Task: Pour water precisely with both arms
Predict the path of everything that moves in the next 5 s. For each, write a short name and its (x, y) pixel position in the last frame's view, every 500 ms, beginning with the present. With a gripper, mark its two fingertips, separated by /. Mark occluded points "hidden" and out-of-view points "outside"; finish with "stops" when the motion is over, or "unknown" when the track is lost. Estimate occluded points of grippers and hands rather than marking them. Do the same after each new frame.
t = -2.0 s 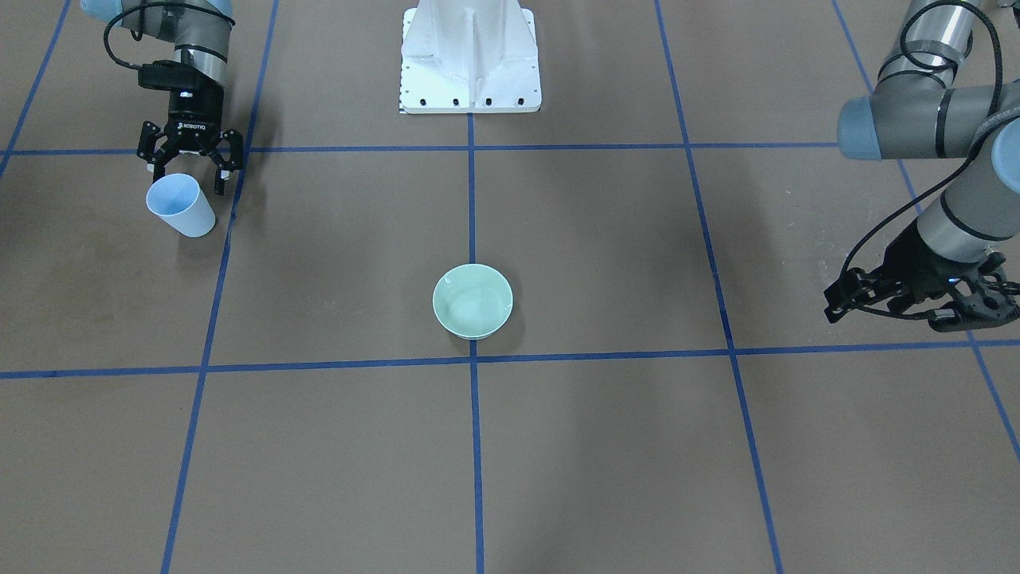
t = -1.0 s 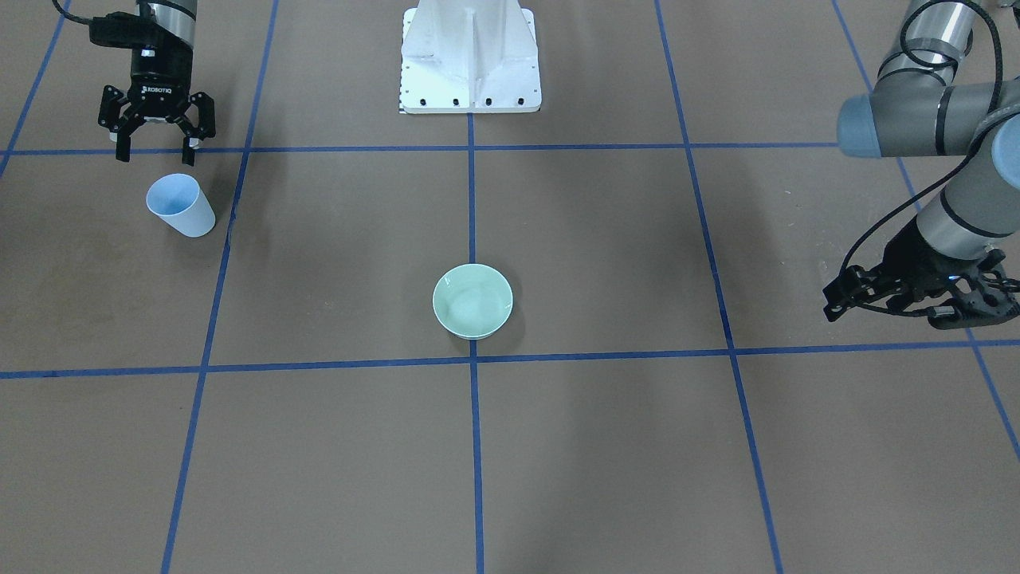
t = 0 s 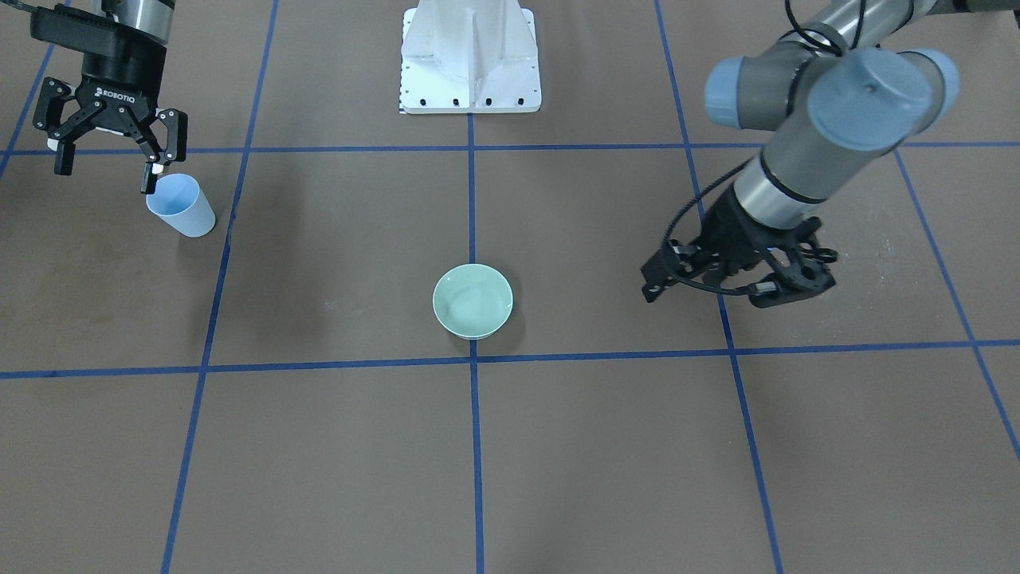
pale green bowl: (473, 301) (473, 301) (473, 301) (473, 301) (473, 301) (473, 301) (507, 299) (547, 295) (720, 287) (788, 268) (834, 247)
robot's left gripper: (706, 286)/(651, 295) (583, 250)/(525, 259) (549, 257)/(493, 265) (537, 290)/(484, 297) (529, 298)/(492, 303) (519, 298)/(499, 301) (503, 298)/(502, 298) (577, 290)/(576, 291) (757, 287)/(755, 287) (860, 266)/(859, 266) (865, 246)/(863, 246)
robot's right gripper: (143, 193)/(65, 174) (79, 253)/outside outside outside outside outside outside outside outside outside outside

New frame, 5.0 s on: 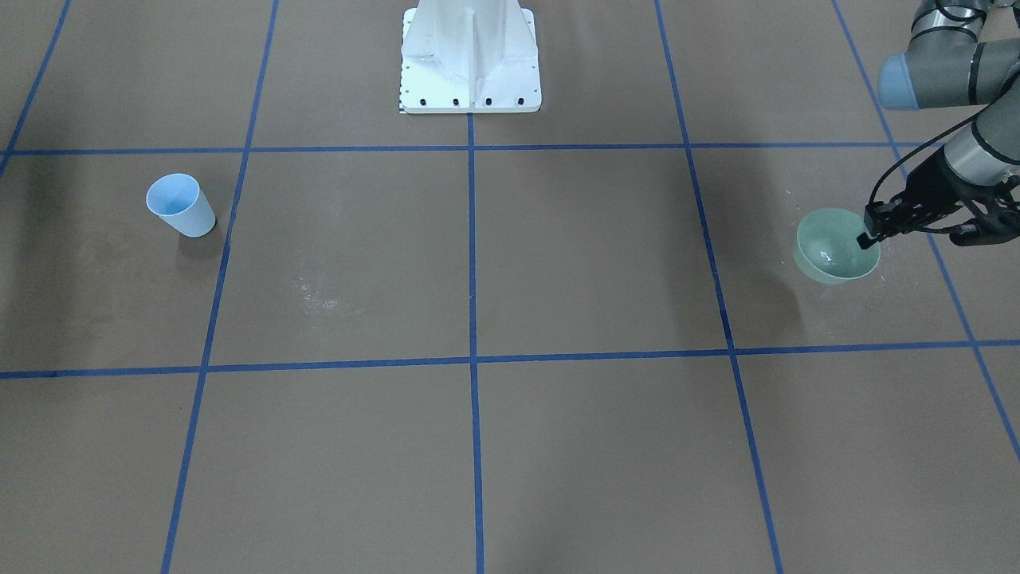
robot's left gripper: (862, 246)/(861, 246) (837, 241)/(836, 241) (843, 246)/(842, 246) (854, 247)/(840, 249) (871, 244)/(827, 245) (943, 243)/(884, 238) outside outside outside outside outside

